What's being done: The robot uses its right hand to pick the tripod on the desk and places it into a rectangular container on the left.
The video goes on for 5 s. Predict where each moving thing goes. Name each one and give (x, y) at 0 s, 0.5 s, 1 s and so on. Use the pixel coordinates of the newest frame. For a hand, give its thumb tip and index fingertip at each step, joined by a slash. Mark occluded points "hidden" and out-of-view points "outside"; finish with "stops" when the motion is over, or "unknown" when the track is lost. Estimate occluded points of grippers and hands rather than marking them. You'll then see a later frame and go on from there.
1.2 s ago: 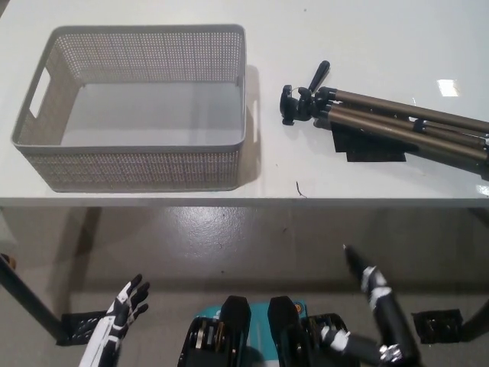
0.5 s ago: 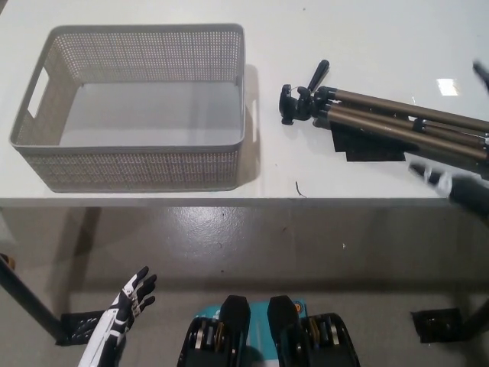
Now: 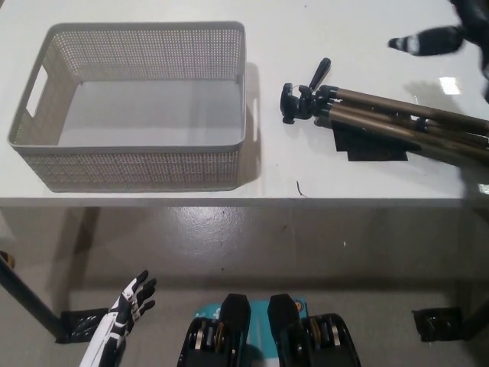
folded bronze and black tripod: (409, 128) (409, 128) (409, 128) (410, 126) (409, 119) (403, 101) (395, 77) (381, 35) (338, 5) (248, 26) (226, 68)
left robot hand: (126, 301)/(147, 271) (122, 306)/(144, 277) (122, 312)/(144, 282) (122, 311)/(143, 281) (121, 311)/(143, 280) (120, 312)/(142, 282) (118, 317)/(140, 287) (118, 333)/(140, 303) (124, 334)/(146, 304) (134, 325)/(157, 297) (141, 321)/(164, 293)
right robot hand: (389, 44)/(432, 0) (354, 79)/(354, 5) (372, 136)/(368, 73) (381, 150)/(380, 98) (373, 124)/(384, 84) (377, 100)/(394, 65) (378, 71)/(400, 41) (364, 24)/(388, 0) outside outside (181, 83)/(173, 28)

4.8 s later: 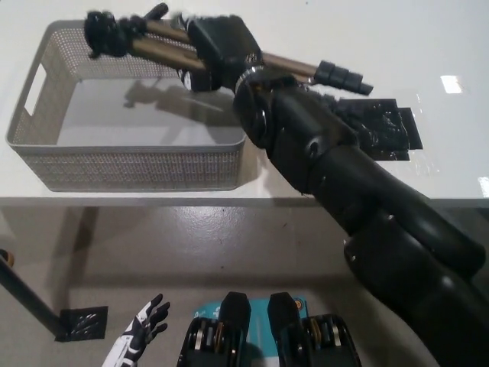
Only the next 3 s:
folded bronze and black tripod: (225, 63) (227, 76) (184, 114) (178, 115) stops
left robot hand: (138, 323)/(161, 294) (146, 319)/(168, 291) (160, 307)/(183, 283) (167, 310)/(189, 287) (166, 308)/(189, 284) (164, 292)/(187, 269) (151, 271)/(175, 247)
right robot hand: (181, 75)/(174, 21) (181, 94)/(170, 39) (103, 14)/(141, 0) outside outside outside (329, 292)/(385, 206)

